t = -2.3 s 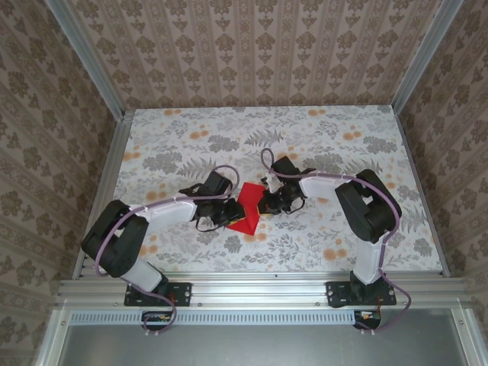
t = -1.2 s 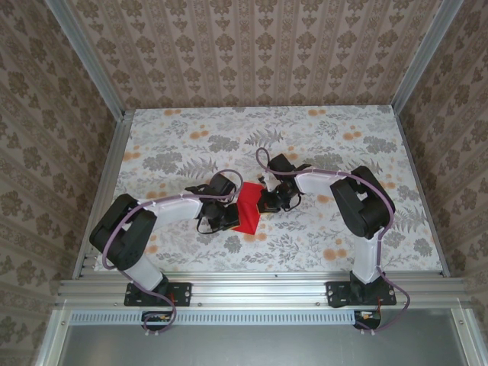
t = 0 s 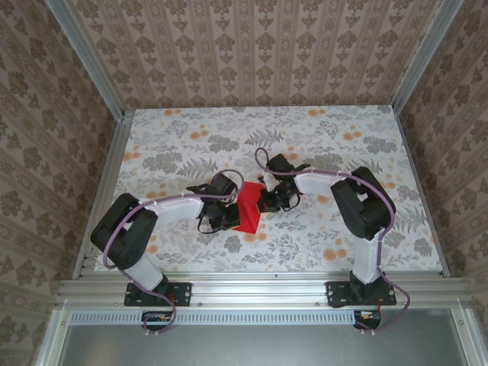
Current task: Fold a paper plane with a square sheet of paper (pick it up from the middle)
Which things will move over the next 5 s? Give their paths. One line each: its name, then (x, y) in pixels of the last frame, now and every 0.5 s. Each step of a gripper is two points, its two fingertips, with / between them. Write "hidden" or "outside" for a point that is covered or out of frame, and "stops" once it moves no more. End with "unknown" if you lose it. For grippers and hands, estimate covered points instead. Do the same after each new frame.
robot's left gripper: (236, 225)/(236, 225) (236, 225)/(237, 225) (239, 218)/(241, 217) (248, 208)/(251, 207) (249, 212)/(251, 211) stops

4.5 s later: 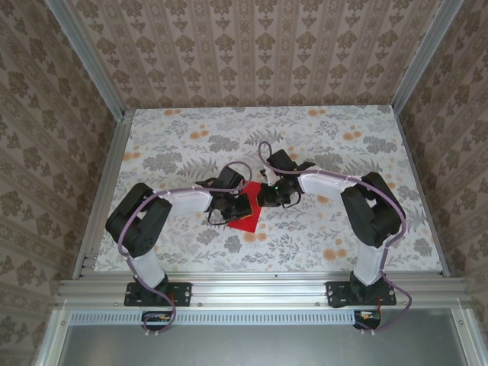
robot's left gripper: (248, 214)/(249, 214) (248, 214)/(249, 214) (246, 213)/(248, 212) (246, 213)/(247, 212) (241, 207)/(242, 206) (237, 208)/(239, 207) (241, 201)/(243, 200) (241, 208)/(243, 207) stops
robot's right gripper: (259, 205)/(260, 205) (256, 213)/(257, 214) (257, 214)/(258, 214) (258, 214)/(258, 214) (258, 214)/(258, 214) (258, 214)/(258, 214) (258, 214)/(258, 214) (257, 214)/(258, 214) (253, 210)/(254, 210) (247, 219)/(248, 219) (249, 223)/(250, 223)

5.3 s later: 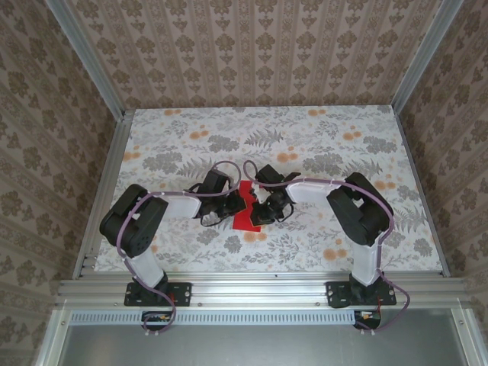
robot's left gripper: (243, 208)/(244, 208) (244, 208)/(244, 208) (244, 208)/(245, 207) (244, 208)/(245, 207) (237, 210)/(245, 205) (234, 224)/(237, 223) (233, 226)/(234, 226) (233, 226)/(234, 226) (237, 218)/(240, 216) (254, 218)/(255, 217) (254, 221)/(255, 221)
robot's right gripper: (254, 226)/(255, 226) (263, 227)/(266, 226) (259, 208)/(268, 208) (256, 211)/(263, 211) (256, 210)/(257, 211) (256, 211)/(256, 211) (254, 206)/(254, 206) stops

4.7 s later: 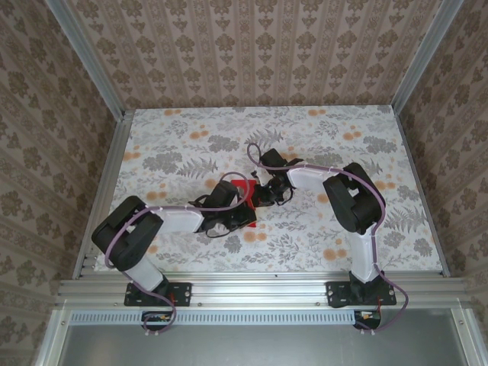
robot's left gripper: (254, 219)/(256, 218) (254, 222)/(255, 221) (254, 222)/(255, 222) (254, 223)/(255, 222) (254, 222)/(254, 222) (251, 222)/(252, 221) (242, 209)/(243, 209) (242, 213)/(242, 213) stops
robot's right gripper: (254, 206)/(254, 206) (254, 206)/(254, 206) (253, 207)/(254, 207) (253, 193)/(258, 193) (252, 208)/(253, 208) (251, 210)/(252, 210) (251, 210)/(252, 210) (251, 211)/(252, 211) (251, 210)/(252, 210) (250, 218)/(251, 218) (250, 225)/(250, 225)

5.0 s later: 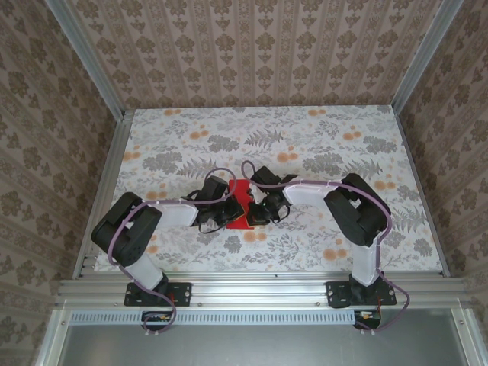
robot's left gripper: (242, 213)/(242, 213) (242, 214)/(243, 214) (243, 214)/(243, 214) (243, 214)/(243, 213) (247, 216)/(248, 215) (250, 217)/(251, 217) (249, 217)/(250, 217) (241, 215)/(241, 215) (233, 211)/(234, 210) (228, 203)/(228, 203) (240, 212)/(240, 212)

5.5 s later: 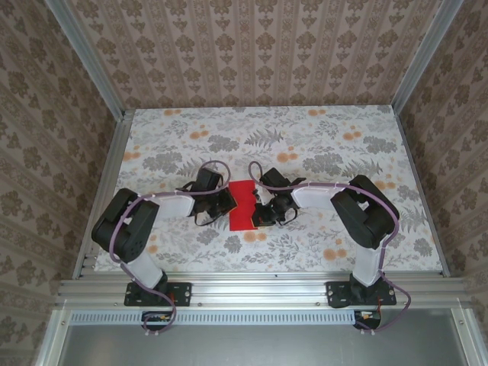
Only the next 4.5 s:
robot's left gripper: (233, 206)/(233, 206) (214, 202)/(219, 199) (193, 204)/(208, 193) (193, 218)/(208, 206) (212, 215)/(223, 206) (234, 221)/(242, 214) (240, 214)/(247, 209) (238, 217)/(247, 209) (241, 213)/(248, 207) (241, 212)/(245, 209)
robot's right gripper: (256, 227)/(256, 227) (257, 226)/(258, 226) (252, 206)/(266, 201) (251, 207)/(261, 202) (257, 205)/(262, 204) (260, 207)/(264, 206) stops

